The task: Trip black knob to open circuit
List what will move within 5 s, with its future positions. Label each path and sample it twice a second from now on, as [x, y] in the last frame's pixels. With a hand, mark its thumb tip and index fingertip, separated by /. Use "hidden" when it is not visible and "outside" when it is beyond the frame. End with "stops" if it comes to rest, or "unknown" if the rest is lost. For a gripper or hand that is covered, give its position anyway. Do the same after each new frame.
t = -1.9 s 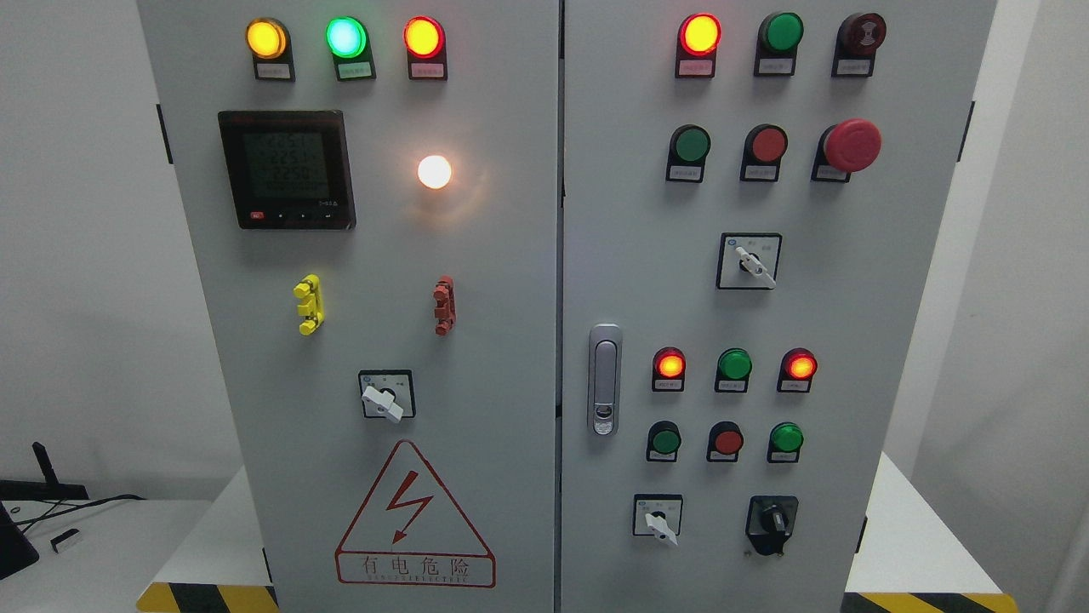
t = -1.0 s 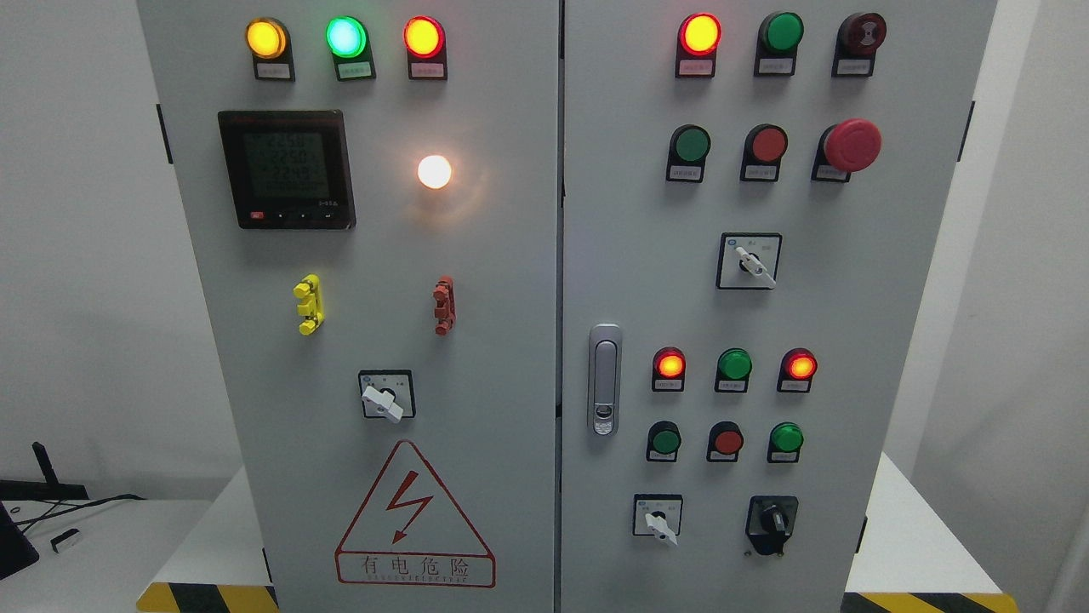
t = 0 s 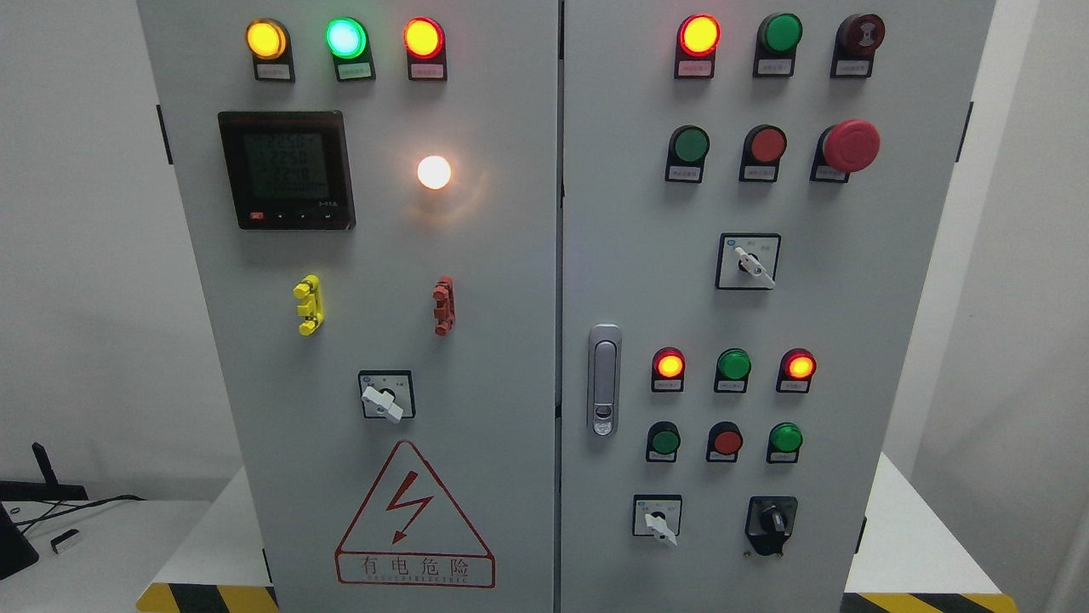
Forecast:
grey robot hand: outside outside outside outside outside [885, 574]/[897, 574] [856, 564]/[869, 564] [841, 569]/[851, 563] [825, 574]/[832, 562] [807, 565]/[812, 553] [796, 557]/[801, 545]

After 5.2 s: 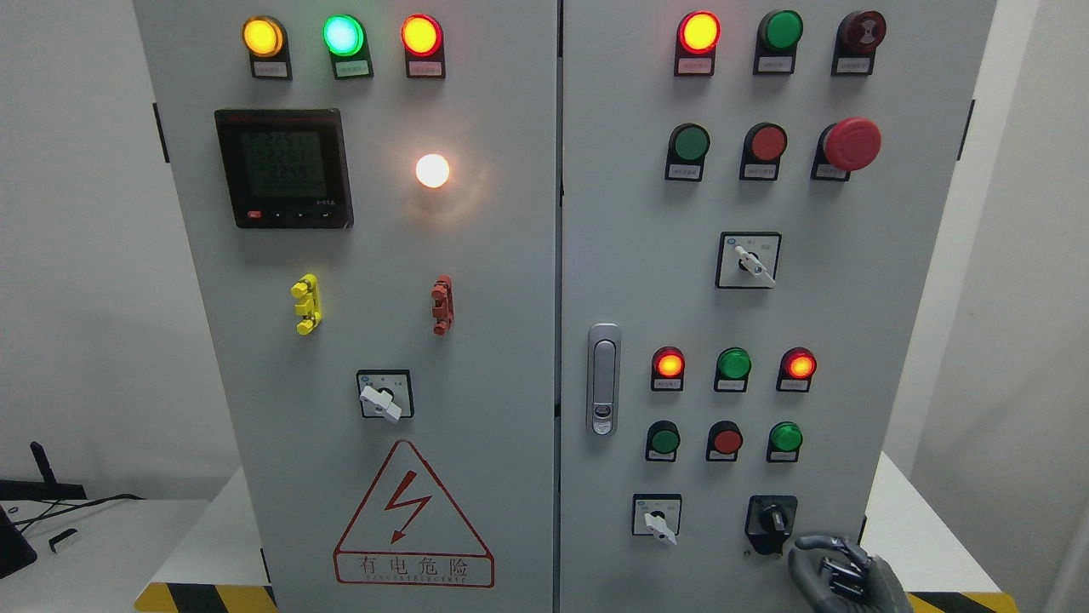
grey robot hand: [793, 553]/[798, 541] [790, 553]/[795, 541] [786, 553]/[791, 543] [786, 549]/[791, 539] [785, 544]/[790, 533] [780, 539]/[786, 528] [773, 542]/[781, 530] [766, 548]/[775, 536] [760, 553]/[770, 541] stops

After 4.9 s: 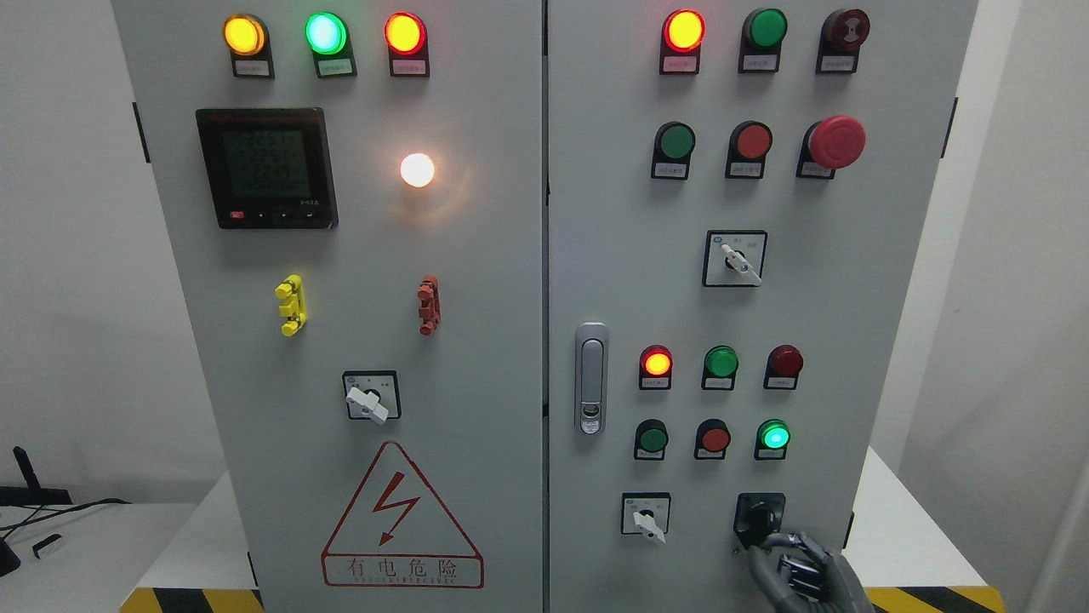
grey robot hand: [754, 550]/[766, 540] [750, 550]/[761, 540] [749, 550]/[759, 540] [749, 550]/[758, 540] [749, 550]/[757, 540] [750, 551]/[758, 543] [758, 554]/[764, 544] [770, 554]/[776, 544] [776, 553]/[781, 545] outside outside

